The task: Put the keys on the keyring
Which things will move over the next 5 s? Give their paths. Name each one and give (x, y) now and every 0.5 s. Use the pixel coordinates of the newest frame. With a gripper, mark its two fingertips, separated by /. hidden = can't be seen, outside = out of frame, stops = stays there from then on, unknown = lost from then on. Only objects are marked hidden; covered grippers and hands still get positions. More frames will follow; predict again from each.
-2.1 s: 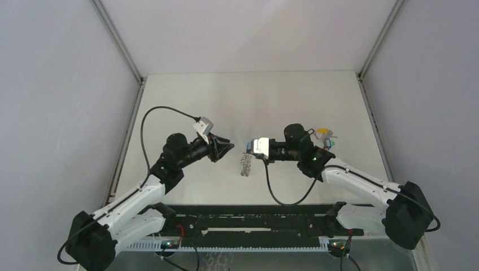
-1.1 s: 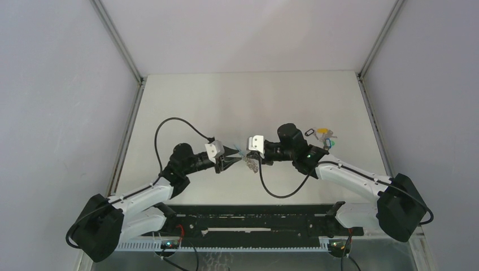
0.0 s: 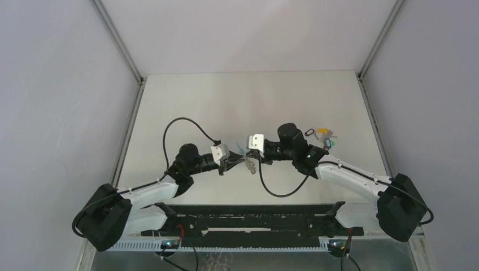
key with black tag: (311, 133) (311, 133) (311, 133) (311, 133) (311, 133) hidden hidden (311, 133) (311, 133) (304, 135) (296, 142)
robot's left gripper: (244, 157)/(245, 159) (244, 157)/(245, 159) (245, 156)/(245, 158) (245, 158)/(245, 158) (241, 157)/(241, 157) (238, 157)/(238, 157) stops
robot's right gripper: (246, 155)/(246, 155) (245, 156)/(245, 156) (245, 157)/(245, 157) (244, 157)/(244, 157) (250, 148)/(255, 136) (264, 131)/(284, 118) (287, 121)/(307, 121) (304, 121)/(319, 125) (308, 126)/(319, 130) (305, 130)/(311, 132) (279, 146)/(285, 145)

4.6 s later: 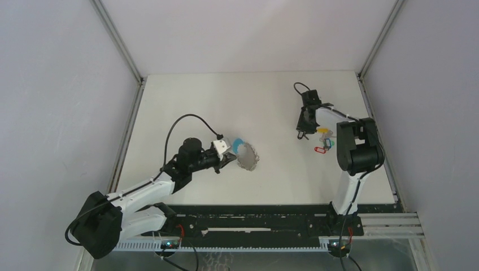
metal keyring holder with blue handle: (245, 154) (245, 155) (244, 155) (244, 156) (244, 156) (244, 156) (244, 156) (243, 156) (241, 157) (236, 159) (236, 161)
key with black tag: (302, 135) (294, 144) (286, 152) (283, 155) (283, 155) (283, 155) (283, 154) (283, 154) (269, 141) (257, 142) (253, 149)
robot's right gripper: (300, 131)/(305, 133) (279, 152)/(285, 150) (281, 150)/(288, 148) (278, 148)/(281, 147) (279, 148)/(281, 147) (280, 150)/(282, 149) (280, 151)/(282, 150) (281, 148)/(282, 148) (269, 136)/(269, 136) (257, 133)/(258, 133) (254, 147)/(254, 147)

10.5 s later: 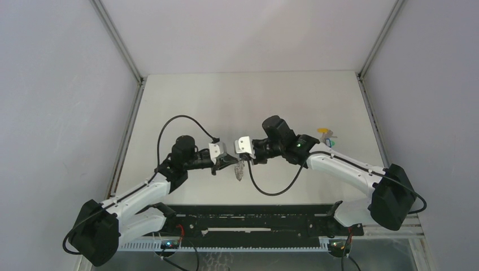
metal keyring holder with blue handle: (239, 163) (240, 161) (242, 160) (241, 161) (242, 161) (242, 161) (244, 161) (250, 157) (249, 158) stops
key with black tag: (242, 162) (242, 161) (244, 161) (244, 160) (245, 160) (244, 160) (247, 159) (253, 156) (252, 157) stops
robot's left gripper: (238, 160)/(238, 160) (238, 157)/(238, 157) (240, 155)/(240, 155) (241, 155)/(241, 155) (241, 155)/(241, 155) (241, 155)/(241, 155) (241, 154)/(241, 154) (238, 150)/(240, 153) (243, 146)/(244, 151) (245, 150)/(246, 154) (246, 151)/(247, 153)
robot's right gripper: (240, 160)/(240, 159) (242, 158)/(242, 158) (245, 163)/(245, 157) (246, 153)/(246, 147) (243, 153)/(242, 149) (242, 153)/(242, 152) (244, 152)/(244, 151) (249, 150)/(249, 150) stops

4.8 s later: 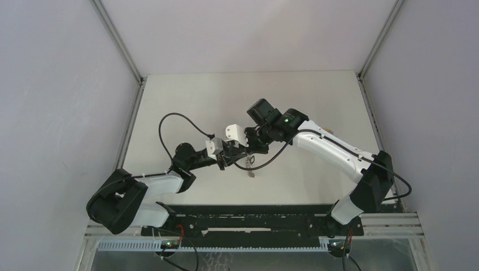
robot's right gripper: (248, 153)/(248, 153) (247, 154)/(247, 154) (247, 154)/(247, 149) (251, 148)/(254, 139) (245, 147)/(248, 138) (246, 147)/(248, 139) (245, 149)/(246, 145) (247, 150)/(248, 144) (249, 150)/(248, 143) (246, 152)/(245, 148) (245, 153)/(244, 151)

